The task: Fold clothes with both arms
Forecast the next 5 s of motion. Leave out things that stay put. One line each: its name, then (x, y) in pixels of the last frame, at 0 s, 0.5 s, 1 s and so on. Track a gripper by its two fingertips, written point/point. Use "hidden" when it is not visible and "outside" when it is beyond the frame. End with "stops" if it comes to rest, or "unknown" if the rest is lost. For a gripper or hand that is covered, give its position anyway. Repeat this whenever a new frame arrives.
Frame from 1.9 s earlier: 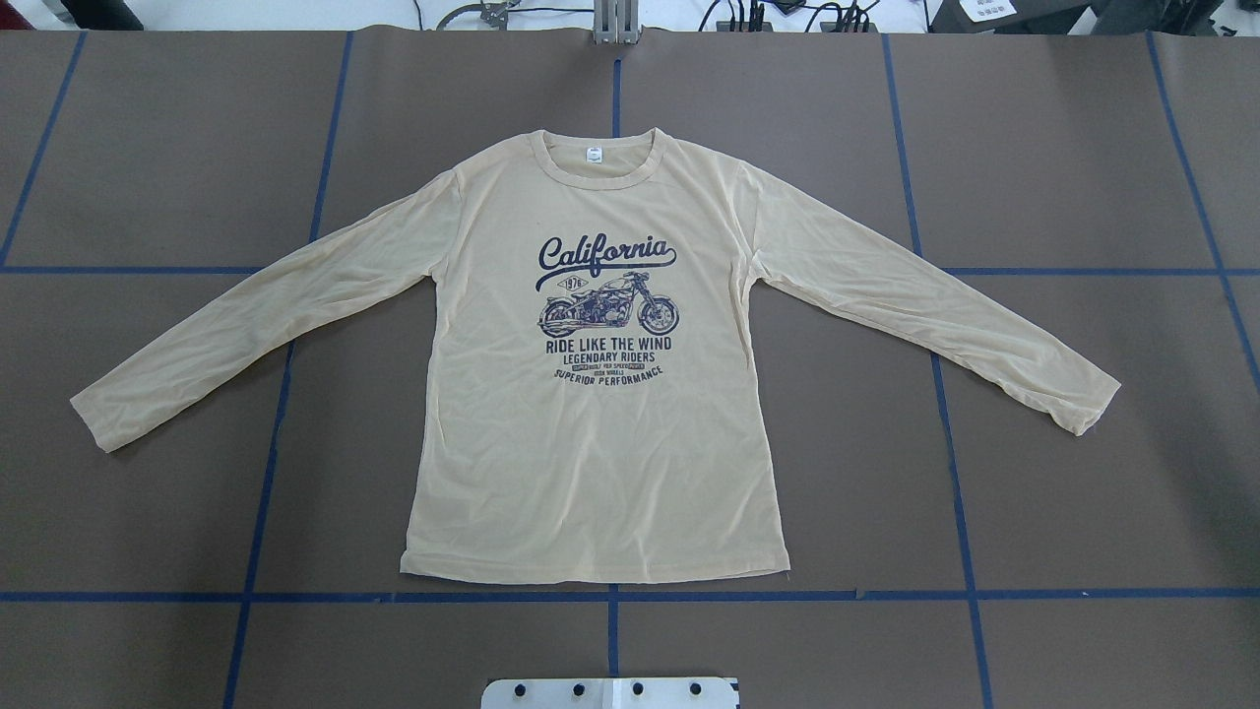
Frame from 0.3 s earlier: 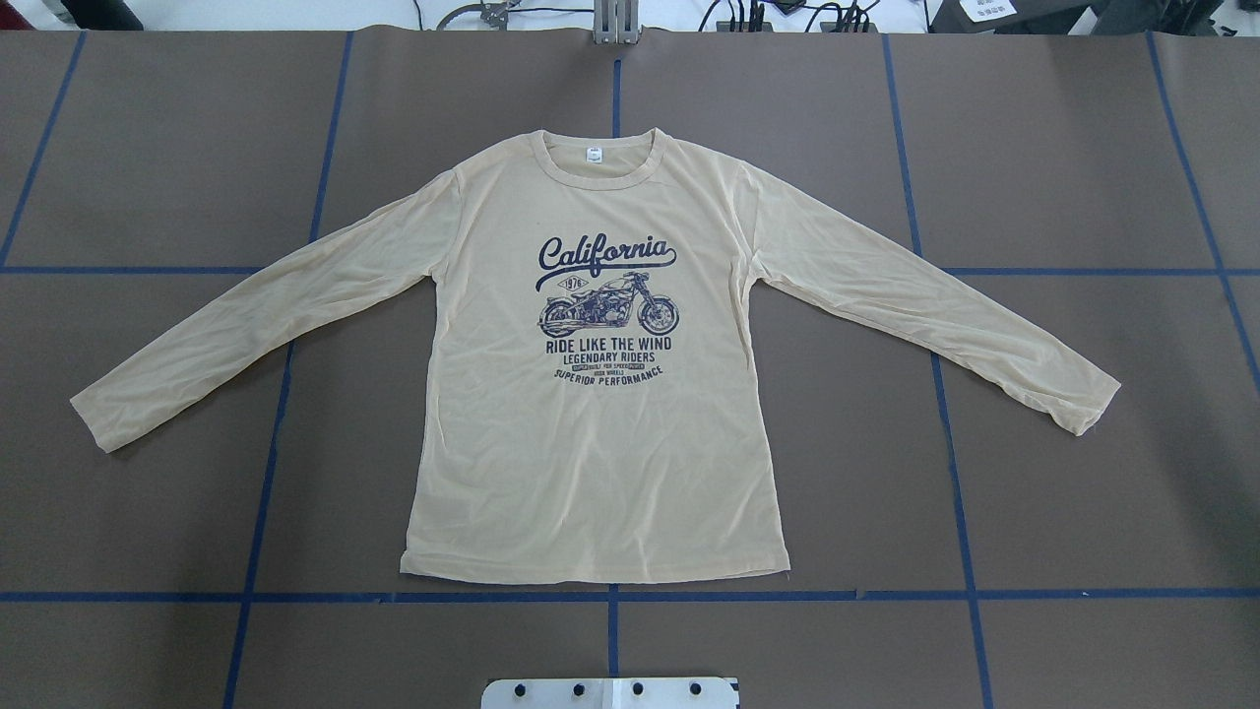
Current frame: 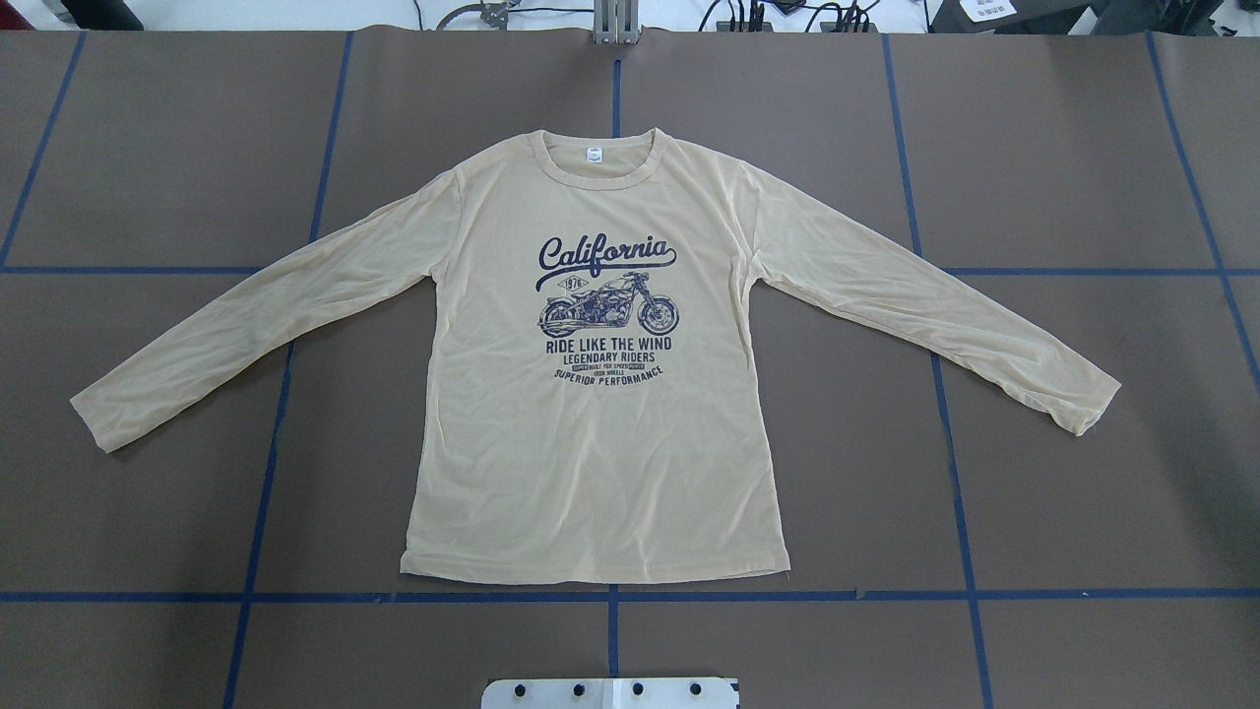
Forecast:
robot's right gripper: outside (1206, 312)/outside (1081, 336)/(1149, 348) (1058, 359)/(1120, 380) (1078, 374)/(1136, 394) (1086, 379)/(1134, 396) (1089, 378)/(1136, 395) (1091, 375)/(1135, 391) (1093, 375)/(1135, 390) (1096, 378)/(1133, 390) (1113, 384)/(1113, 384)

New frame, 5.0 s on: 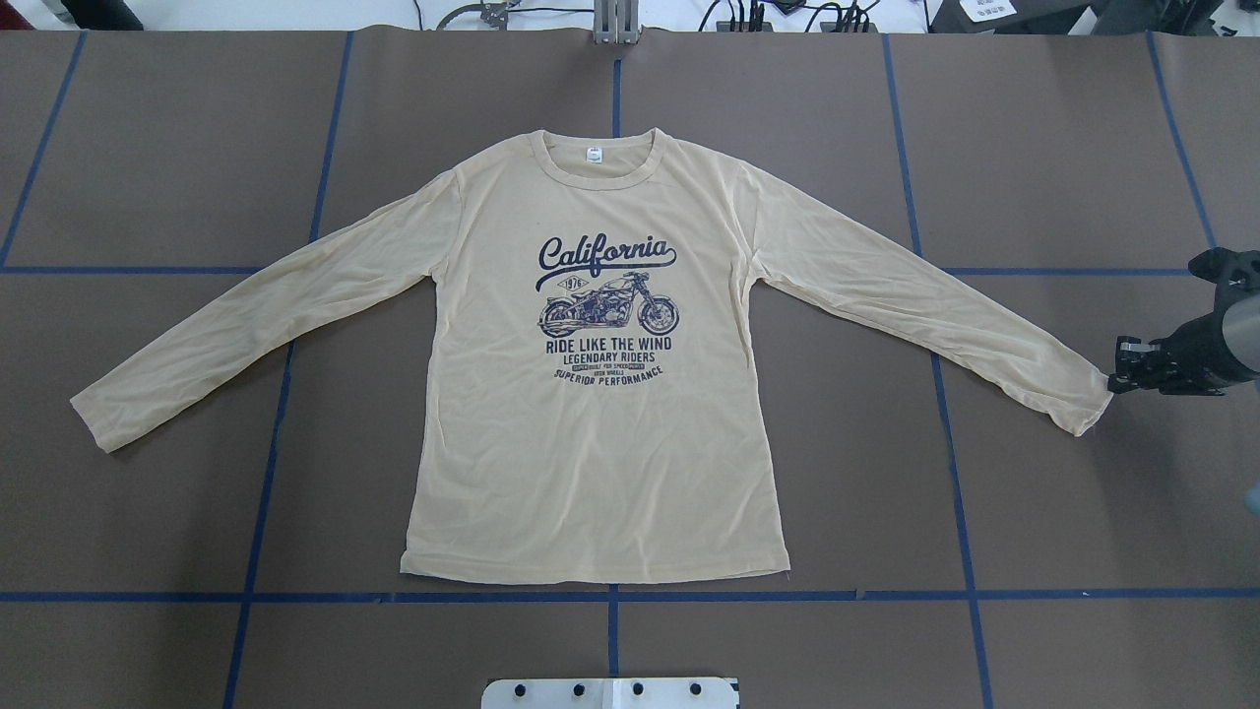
cream long-sleeve shirt: (595, 356) (595, 356) (593, 356) (577, 356) (564, 358) (553, 360) stops
robot's left gripper: outside outside outside outside outside outside outside outside outside outside outside/(3, 298)
robot's right gripper: (1113, 385)/(1113, 385) (1101, 369)/(1101, 369) (978, 273)/(978, 273) (812, 198)/(812, 198) (671, 147)/(671, 147) (552, 123)/(552, 123) (473, 136)/(473, 136) (456, 182)/(458, 182) (416, 163)/(466, 179) (479, 162)/(559, 197) (681, 207)/(753, 243)

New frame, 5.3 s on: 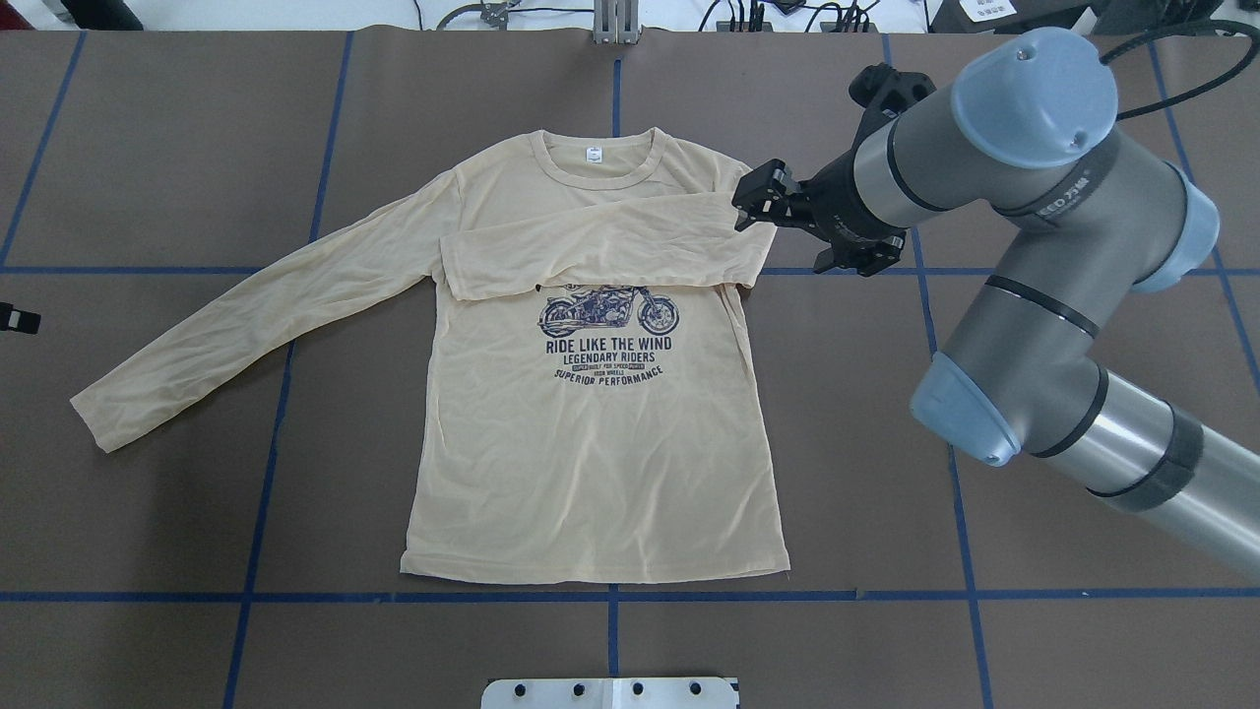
cream long-sleeve shirt: (551, 360) (551, 360) (551, 360) (551, 360) (551, 360) (551, 360) (551, 360) (553, 360) (561, 360) (575, 360) (587, 360)
robot's left gripper: outside/(36, 325) (23, 362)/(72, 370) (58, 376)/(98, 383) (61, 382)/(96, 389) (60, 388)/(92, 394) (64, 393)/(89, 397) (80, 402)/(80, 402) (107, 395)/(107, 395) (204, 319)/(204, 319) (364, 199)/(364, 199) (517, 183)/(517, 183)
robot's right gripper: (741, 225)/(812, 263) (766, 235)/(837, 273) (766, 235)/(837, 273) (764, 234)/(834, 272) (762, 234)/(832, 273) (760, 235)/(831, 273) (759, 237)/(829, 275) (759, 236)/(830, 274) (776, 232)/(846, 270) (815, 223)/(883, 263) (901, 205)/(970, 245)

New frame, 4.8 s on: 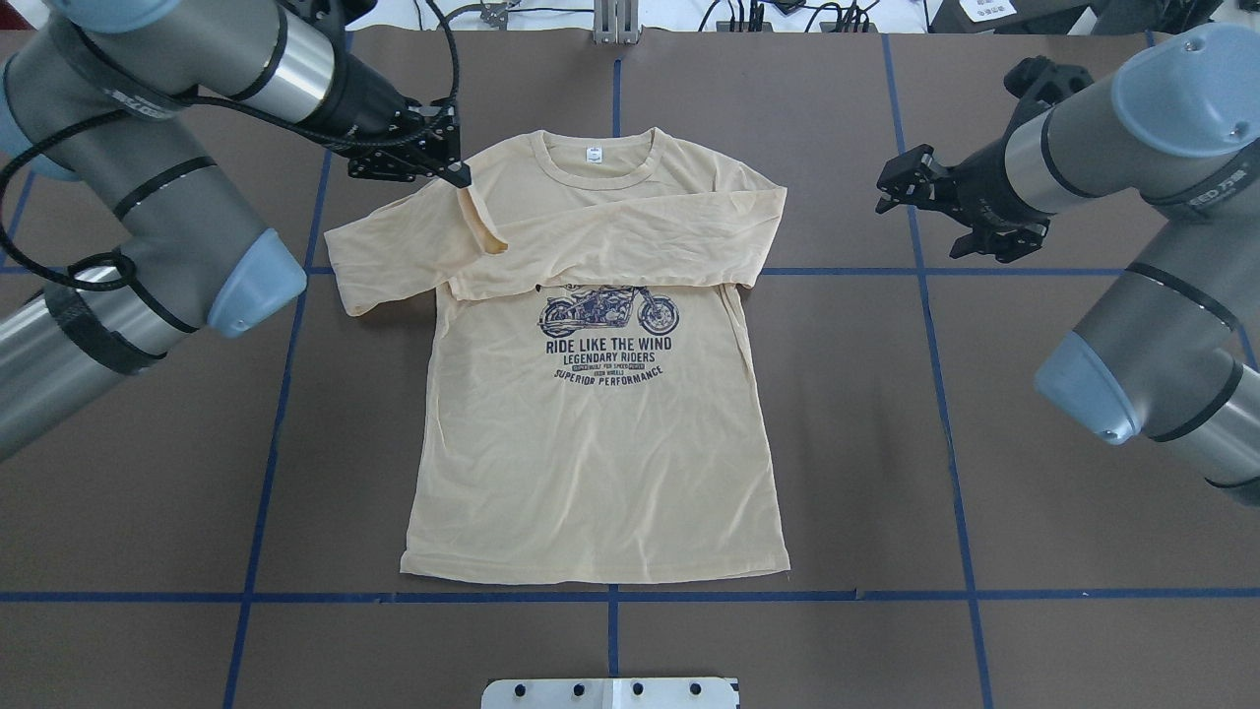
robot's left gripper: (468, 180)/(468, 180) (615, 203)/(615, 203) (679, 237)/(679, 237) (703, 267)/(703, 267) (719, 279)/(719, 279) (727, 287)/(732, 286) (711, 298)/(763, 286) (642, 313)/(701, 299) (530, 321)/(586, 312) (455, 322)/(509, 314) (446, 322)/(502, 312)
robot's right gripper: (882, 207)/(950, 248) (915, 206)/(983, 244) (915, 205)/(983, 242) (914, 203)/(982, 241) (911, 201)/(980, 239) (910, 201)/(978, 239) (906, 200)/(974, 239) (860, 228)/(925, 272) (798, 352)/(859, 403) (755, 499)/(814, 548) (754, 523)/(810, 569)

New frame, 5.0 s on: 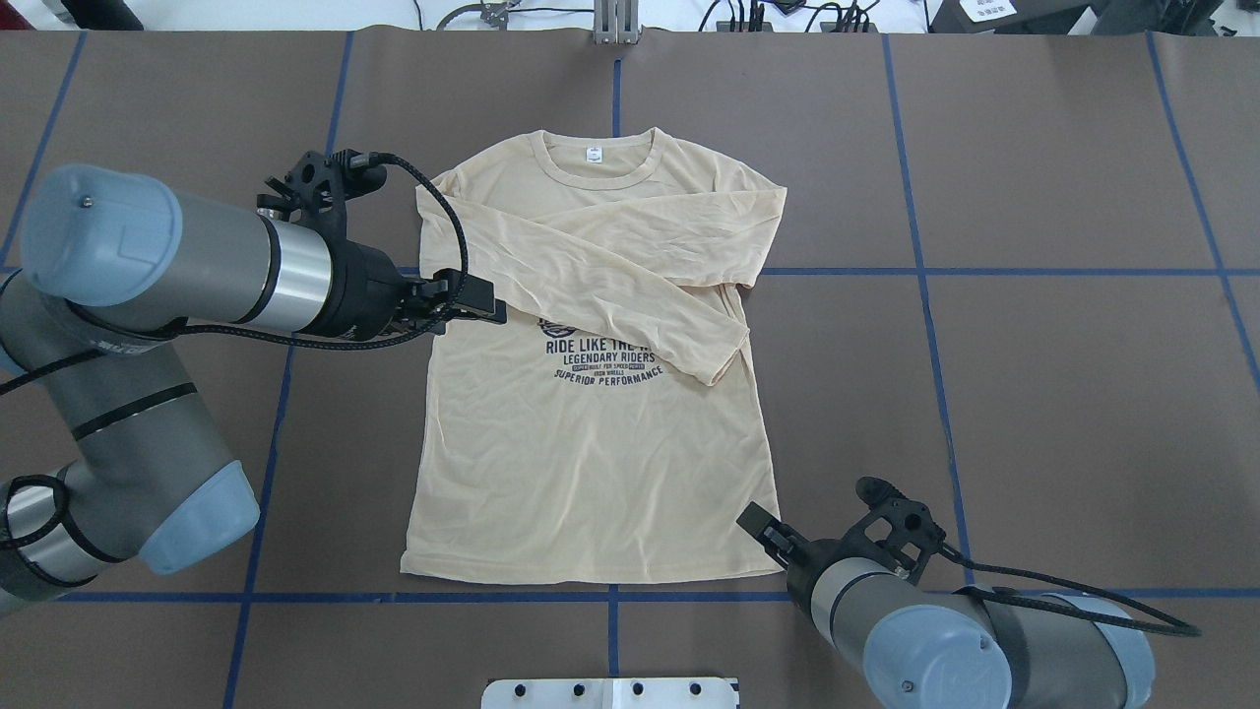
robot's left gripper: (446, 322)/(502, 312) (446, 323)/(501, 313) (446, 324)/(503, 314) (445, 324)/(503, 314) (445, 324)/(503, 314) (424, 333)/(481, 316) (373, 426)/(431, 404) (400, 531)/(452, 509) (406, 549)/(453, 530) (409, 562)/(454, 544) (411, 573)/(453, 557)
robot's right gripper: (754, 523)/(810, 569) (755, 530)/(807, 571) (756, 538)/(804, 576) (760, 544)/(799, 575) (778, 558)/(778, 558) (791, 550)/(791, 550) (802, 556)/(802, 556) (813, 564)/(813, 564) stops

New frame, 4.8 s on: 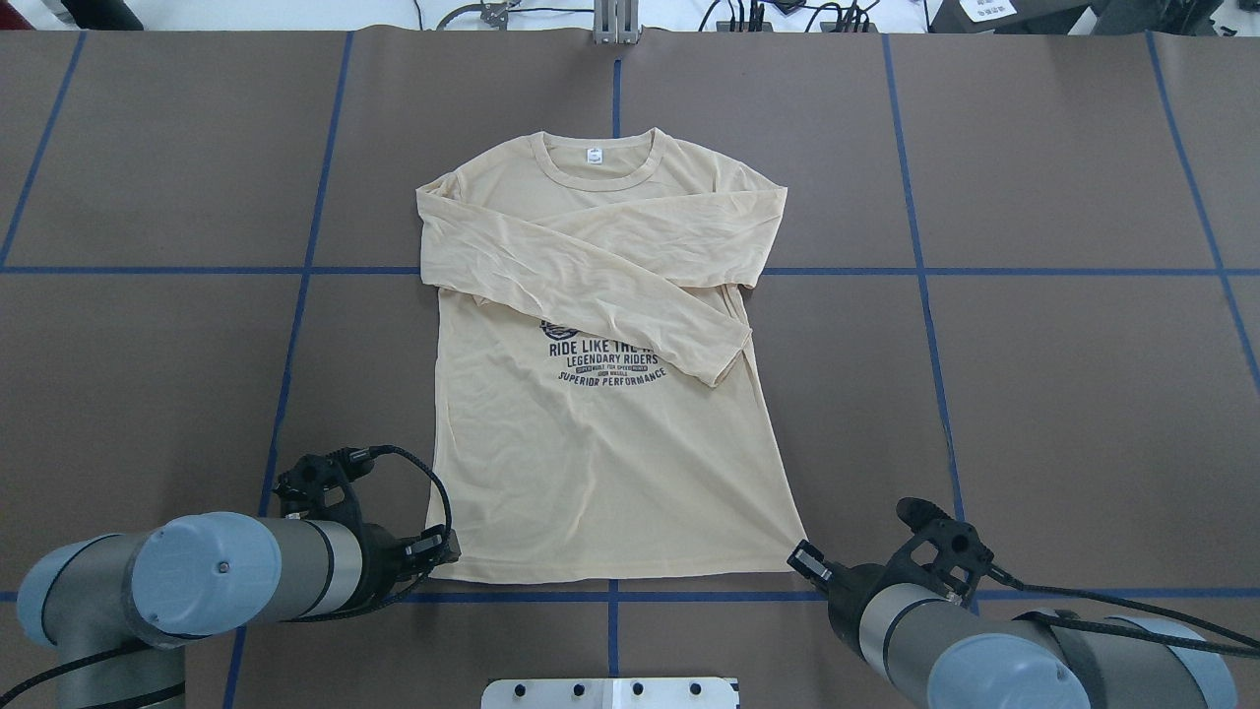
cream long-sleeve shirt: (602, 362) (602, 362) (607, 373) (615, 391) (622, 409) (622, 381) (624, 349) (628, 316) (628, 309) (626, 300) (624, 289)
robot's left gripper: (410, 569)/(453, 553) (414, 579)/(451, 564) (434, 569)/(434, 569) (428, 574)/(429, 573) (407, 614)/(408, 614) (428, 590)/(428, 590) (440, 432)/(440, 432) (414, 365)/(414, 365) (408, 309)/(408, 309) (418, 249)/(418, 249) (425, 219)/(425, 219)
robot's right gripper: (810, 565)/(810, 565) (811, 564)/(811, 564) (812, 563)/(812, 563) (814, 567)/(814, 567) (842, 620)/(842, 620) (849, 587)/(849, 587) (833, 435)/(833, 435) (883, 331)/(883, 331) (856, 282)/(856, 282) (840, 246)/(840, 246) (838, 216)/(838, 216)

